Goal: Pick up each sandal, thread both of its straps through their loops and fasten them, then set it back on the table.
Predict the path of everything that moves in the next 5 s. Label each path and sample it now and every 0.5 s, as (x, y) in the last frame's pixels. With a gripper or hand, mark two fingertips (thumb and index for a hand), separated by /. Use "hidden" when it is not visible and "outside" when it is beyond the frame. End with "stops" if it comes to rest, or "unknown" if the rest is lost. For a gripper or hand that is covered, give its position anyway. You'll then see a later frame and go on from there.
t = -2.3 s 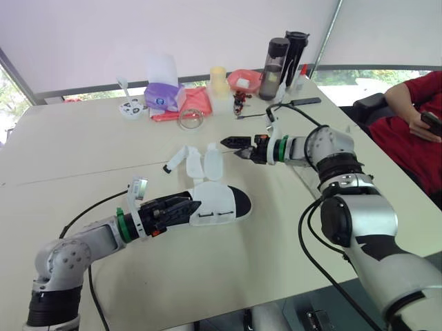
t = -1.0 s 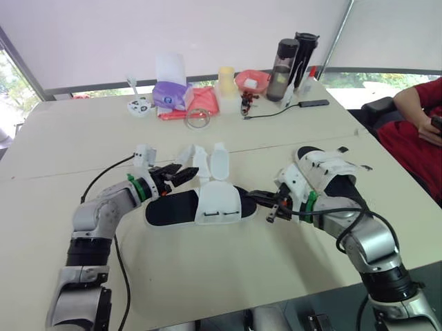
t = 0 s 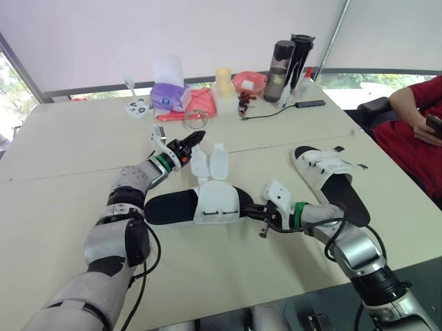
left gripper: (205, 131)/(202, 131) (210, 164)/(207, 161) (214, 194)/(211, 186) (201, 207)/(208, 189) (171, 214)/(177, 194) (187, 222)/(189, 211) (202, 230)/(201, 229) (203, 211)/(202, 209) (204, 191)/(203, 190) (205, 176)/(204, 174) (207, 170)/(205, 168)

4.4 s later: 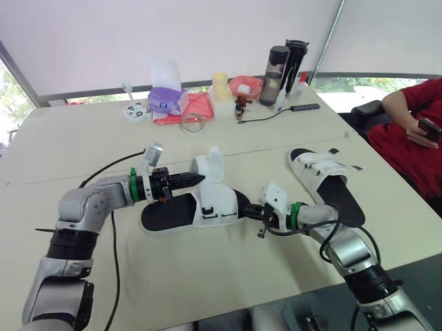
left gripper: (205, 177)/(204, 175) (206, 171)/(205, 169) (207, 173)/(206, 171) (208, 178)/(207, 177) (209, 181)/(207, 179) (210, 179)/(208, 177) (208, 187)/(206, 185) (206, 200)/(202, 193) (205, 214)/(198, 195) (203, 252)/(194, 225) (213, 246)/(205, 229)
human hand: (426, 132)/(438, 145) (426, 132)/(438, 144) (426, 132)/(438, 144) (426, 132)/(438, 144) (426, 132)/(438, 144) (425, 132)/(437, 144) (424, 131)/(436, 143) (420, 129)/(432, 142) stops

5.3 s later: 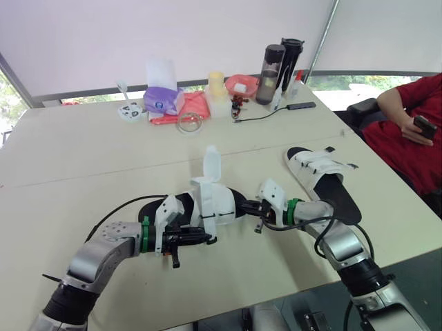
left gripper: (212, 237)/(210, 235) (205, 259)/(203, 256) (215, 234)/(213, 232) (217, 206)/(214, 204) (207, 170)/(205, 169) (192, 159)/(186, 158) (187, 163)/(180, 161) (192, 166)/(187, 164) (199, 160)/(196, 158) (202, 163)/(199, 161) (200, 175)/(198, 173)

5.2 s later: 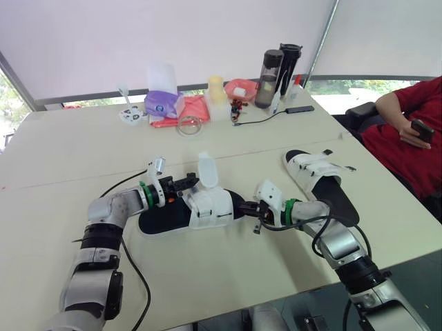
left gripper: (200, 179)/(197, 177) (202, 181)/(200, 179) (208, 172)/(202, 170) (213, 162)/(205, 162) (214, 149)/(209, 149) (215, 135)/(212, 134) (221, 135)/(218, 134) (230, 181)/(228, 173) (220, 209)/(221, 180) (225, 226)/(220, 198) (229, 238)/(219, 211)
human hand: (419, 133)/(431, 146) (419, 133)/(431, 146) (417, 133)/(430, 145) (416, 133)/(428, 145) (413, 132)/(425, 144) (410, 131)/(423, 143) (411, 131)/(423, 143) (412, 131)/(424, 143) (413, 131)/(426, 143) (411, 130)/(423, 143) (409, 130)/(421, 142)

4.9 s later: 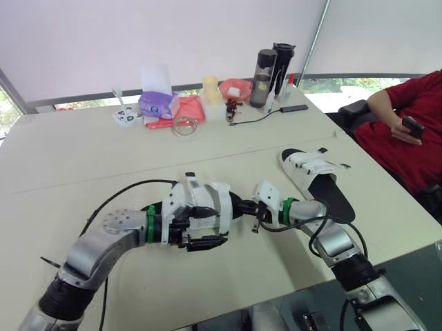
left gripper: (228, 239)/(218, 212) (234, 232)/(221, 206) (233, 217)/(231, 214) (224, 181)/(222, 179) (215, 186)/(213, 184) (219, 186)/(217, 184) (221, 187)/(218, 185) (226, 193)/(220, 186) (228, 187)/(226, 185) (228, 184)/(226, 182) (226, 195)/(224, 193)

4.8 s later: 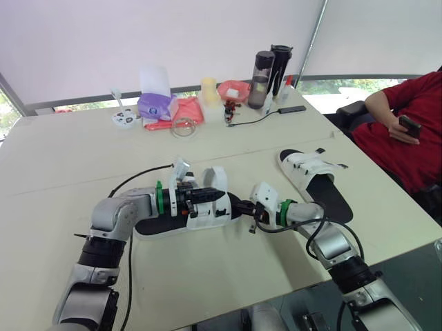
left gripper: (225, 193)/(223, 191) (226, 198)/(224, 196) (228, 202)/(226, 200) (226, 199)/(224, 197) (224, 205)/(222, 203) (223, 211)/(221, 209) (220, 219)/(217, 213) (215, 237)/(209, 219) (220, 246)/(210, 225) (227, 239)/(215, 220) (232, 232)/(219, 217)
human hand: (407, 129)/(419, 142) (406, 129)/(419, 142) (404, 128)/(419, 142) (401, 128)/(416, 142) (401, 128)/(414, 142) stops

